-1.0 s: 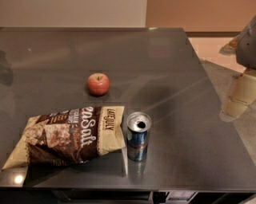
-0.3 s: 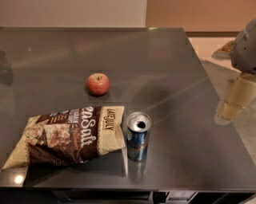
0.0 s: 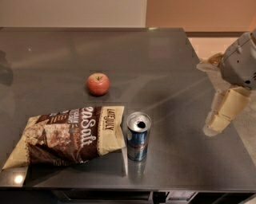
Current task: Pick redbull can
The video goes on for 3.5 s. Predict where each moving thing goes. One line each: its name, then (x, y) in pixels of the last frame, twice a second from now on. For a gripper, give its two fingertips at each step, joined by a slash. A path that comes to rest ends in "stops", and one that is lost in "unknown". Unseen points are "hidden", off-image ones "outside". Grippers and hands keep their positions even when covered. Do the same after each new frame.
blue and silver Red Bull can: (138, 137) (138, 137) (138, 137) (138, 137) (138, 137) (139, 137) (142, 126) (145, 116)
robot gripper: (198, 67)/(208, 133) (175, 81)/(188, 149) (155, 92)/(169, 161) (141, 98)/(155, 166) (132, 107)/(143, 167) (130, 119)/(133, 148) (133, 108)/(135, 133) (136, 96)/(137, 121)

